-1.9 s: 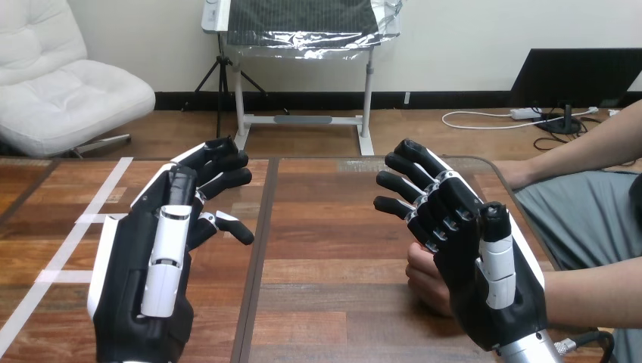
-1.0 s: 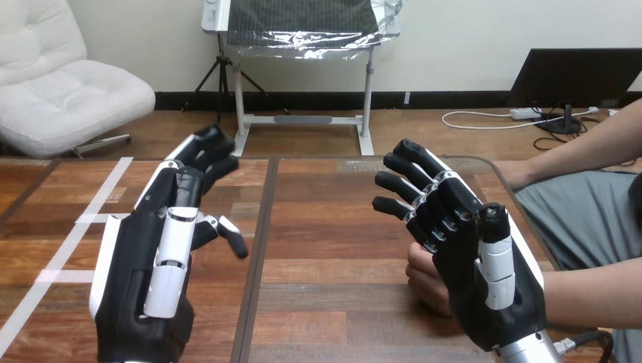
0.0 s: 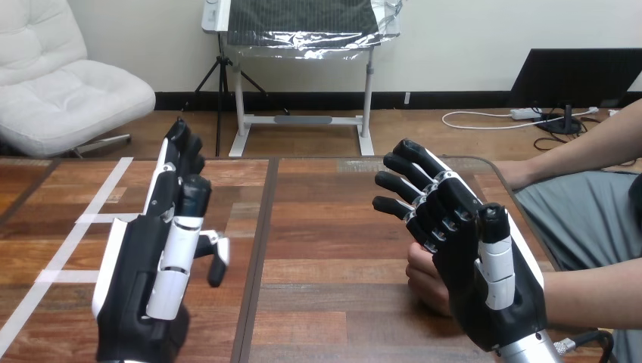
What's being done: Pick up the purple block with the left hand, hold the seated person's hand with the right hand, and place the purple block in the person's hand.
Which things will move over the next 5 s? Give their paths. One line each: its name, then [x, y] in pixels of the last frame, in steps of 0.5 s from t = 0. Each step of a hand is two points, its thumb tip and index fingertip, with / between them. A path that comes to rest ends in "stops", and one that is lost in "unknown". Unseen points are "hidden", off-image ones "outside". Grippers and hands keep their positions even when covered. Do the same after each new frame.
left robot hand: [198, 178]/[181, 120] [201, 192]/[172, 136] [171, 187]/[139, 138] [133, 182]/[155, 158] [123, 190]/[157, 191] [112, 194]/[144, 217] [110, 196]/[135, 225] [97, 194]/[133, 192] [69, 192]/[124, 163] [51, 190]/[115, 158] [53, 188]/[110, 162]

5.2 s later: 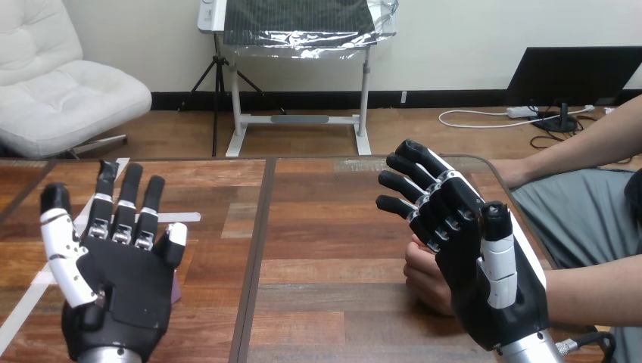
left robot hand: [54, 187]/[108, 163] [47, 185]/[102, 159] [41, 190]/[105, 164] [45, 199]/[117, 167] [60, 204]/[117, 171] [80, 205]/[108, 177] [93, 207]/[103, 196] [89, 206]/[110, 189] [84, 206]/[118, 182] [72, 207]/[125, 178] [57, 208]/[132, 174]

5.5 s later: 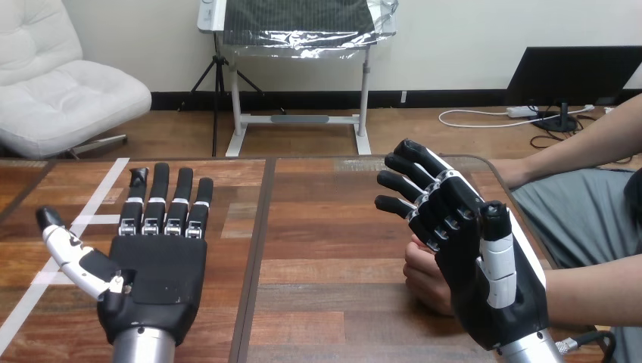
left robot hand: [43, 210]/[139, 170] [36, 192]/[123, 155] [38, 178]/[98, 144] [61, 164]/[83, 131] [84, 151]/[68, 117] [119, 159]/[69, 121] [148, 181]/[94, 139] [162, 198]/[99, 150] [171, 213]/[108, 165] [180, 229]/[117, 179] [190, 245]/[126, 194]

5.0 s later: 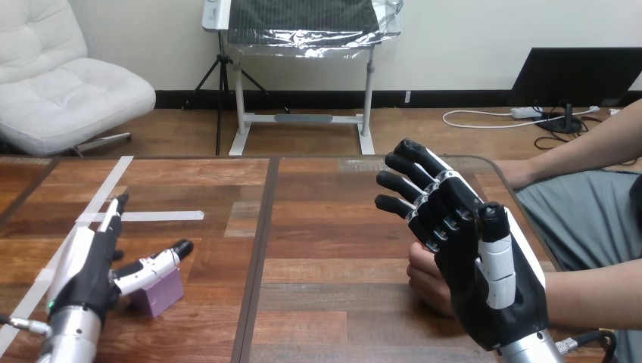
left robot hand: [190, 245]/[126, 194] [192, 254]/[131, 206] [192, 257]/[131, 210] [192, 257]/[131, 210] [192, 260]/[131, 210] [195, 263]/[138, 214] [199, 267]/[153, 221] [203, 275]/[162, 230] [200, 291]/[163, 243] [191, 302]/[159, 251] [191, 299]/[160, 243]
right robot hand: [493, 207]/[398, 145] [494, 206]/[400, 145] [497, 205]/[403, 145] [500, 204]/[404, 144] stops

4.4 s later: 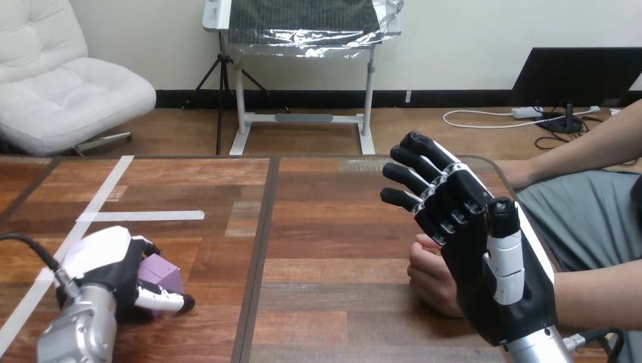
left robot hand: [192, 303]/[159, 253] [191, 299]/[160, 244] [183, 298]/[157, 240] [173, 299]/[155, 242] [165, 303]/[148, 253] [162, 306]/[145, 258] [169, 312]/[147, 260] [170, 312]/[146, 261] [171, 313]/[148, 261] [172, 314]/[151, 261] [176, 316]/[151, 263]

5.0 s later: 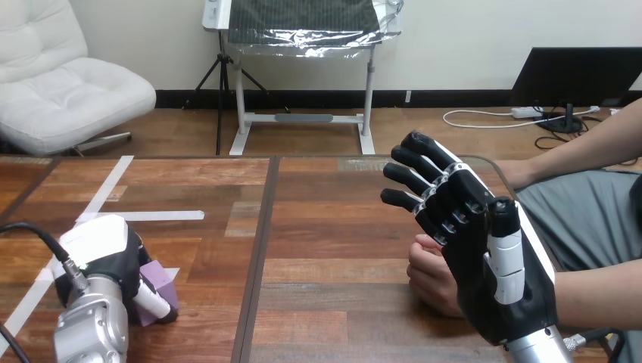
purple block: [151, 293] [154, 289] [162, 274] [177, 246] [190, 223] [199, 210] [203, 204] [200, 205] [200, 205] stops
left robot hand: [176, 316]/[151, 263] [178, 312]/[153, 259] [188, 297]/[159, 245] [205, 269]/[173, 217] [219, 249]/[187, 191] [230, 237]/[197, 175] [236, 231]/[204, 167] [232, 233]/[200, 168] [233, 233]/[200, 169] [236, 235]/[203, 170] [238, 236]/[204, 172]
right robot hand: [504, 201]/[405, 137] [494, 201]/[405, 137] [482, 194]/[409, 127] [472, 182]/[429, 107] [473, 189]/[452, 105] [486, 205]/[478, 112] [495, 236]/[493, 138] [506, 264]/[501, 165] [518, 293]/[503, 191] [529, 318]/[506, 218] [530, 336]/[503, 239]

